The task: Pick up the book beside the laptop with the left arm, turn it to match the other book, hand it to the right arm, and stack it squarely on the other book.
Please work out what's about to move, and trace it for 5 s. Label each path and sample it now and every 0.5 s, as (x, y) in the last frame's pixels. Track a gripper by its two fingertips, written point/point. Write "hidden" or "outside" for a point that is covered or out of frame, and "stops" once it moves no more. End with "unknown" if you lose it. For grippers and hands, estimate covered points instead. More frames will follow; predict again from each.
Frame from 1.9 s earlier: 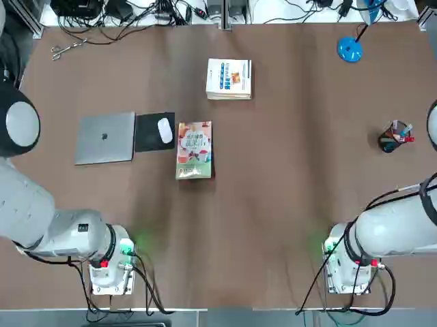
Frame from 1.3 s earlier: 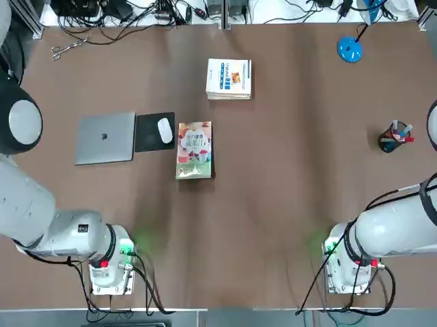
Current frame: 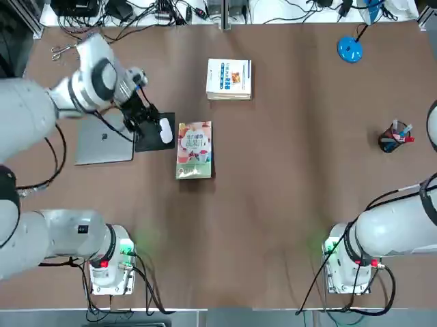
colorful pink and green book: (195, 150) (195, 150) (195, 150) (195, 150) (195, 150) (195, 149) (196, 149) (196, 145) (197, 135) (197, 122) (193, 96)
left gripper: (143, 138)/(160, 130) (164, 163)/(178, 154) (166, 170)/(179, 159) (169, 175)/(181, 163) (173, 177)/(183, 165) (176, 175)/(184, 166) (178, 173)/(184, 167) (181, 167)/(185, 163) (183, 154)/(186, 150) (183, 137)/(185, 134) (177, 107)/(179, 105)

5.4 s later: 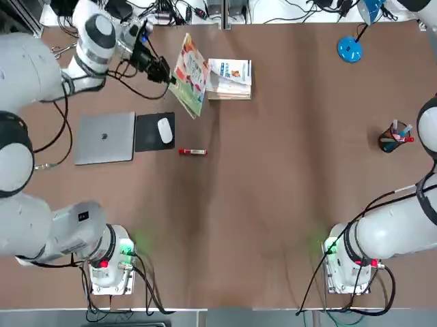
colorful pink and green book: (189, 76) (182, 66) (182, 48) (189, 44) (197, 40) (209, 45) (218, 54) (219, 69) stops
left gripper: (173, 83)/(175, 81) (163, 69)/(165, 67) (160, 50)/(162, 48) (167, 46)/(169, 44) (175, 41)/(177, 39) (187, 46)/(189, 44) (195, 52)/(197, 50) (199, 59)/(201, 57) stops

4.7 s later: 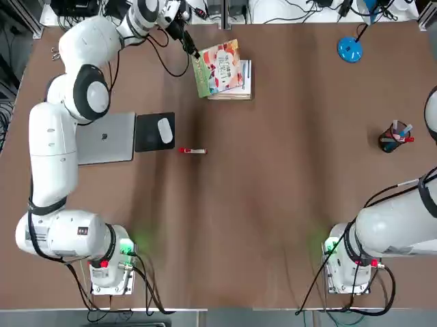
colorful pink and green book: (218, 68) (221, 72) (223, 69) (225, 68) (227, 74) (227, 79) stops
left gripper: (197, 58)/(199, 57) (200, 62)/(203, 60) (202, 60)/(204, 58) (203, 59)/(206, 57) (205, 62)/(209, 60) (199, 55)/(207, 56) (179, 35)/(186, 38) (154, 25)/(161, 28) (128, 17)/(135, 19) (109, 13)/(117, 15) (98, 13)/(106, 15)
right gripper: outside outside outside outside outside outside outside (296, 30)/(298, 29) (265, 43)/(267, 43) (247, 47)/(250, 47) (236, 59)/(238, 59)

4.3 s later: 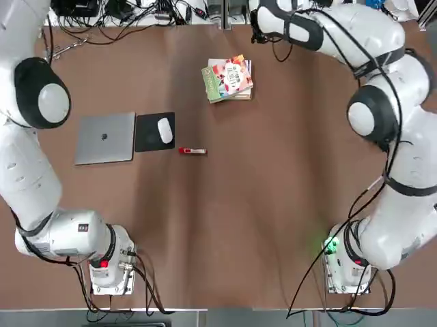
left gripper: (113, 13)/(121, 15) (103, 13)/(110, 15) (92, 13)/(100, 15) (84, 14)/(92, 15) (84, 13)/(93, 14) (83, 8)/(92, 10) outside outside outside outside outside
right gripper: (252, 42)/(255, 42) (240, 54)/(243, 54) (229, 66)/(231, 66) (219, 76)/(221, 76) (217, 81)/(219, 81) (217, 80)/(220, 80) (218, 77)/(221, 77) (218, 76)/(221, 76) (219, 75)/(222, 75) (221, 67)/(224, 67) (223, 59)/(225, 59)

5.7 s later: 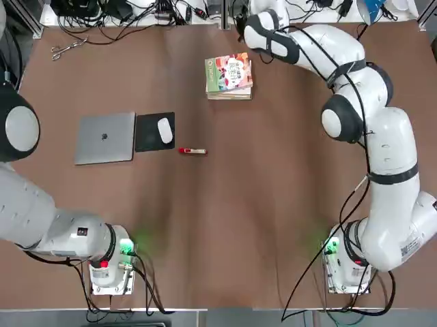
right gripper: (238, 41)/(241, 41) (244, 40)/(247, 40) (246, 46)/(249, 46) (245, 57)/(248, 57) (244, 63)/(247, 63) (244, 64)/(247, 64) (244, 67)/(247, 67) (244, 69)/(247, 69) (244, 69)/(247, 69) (240, 59)/(243, 59) (253, 39)/(256, 39)

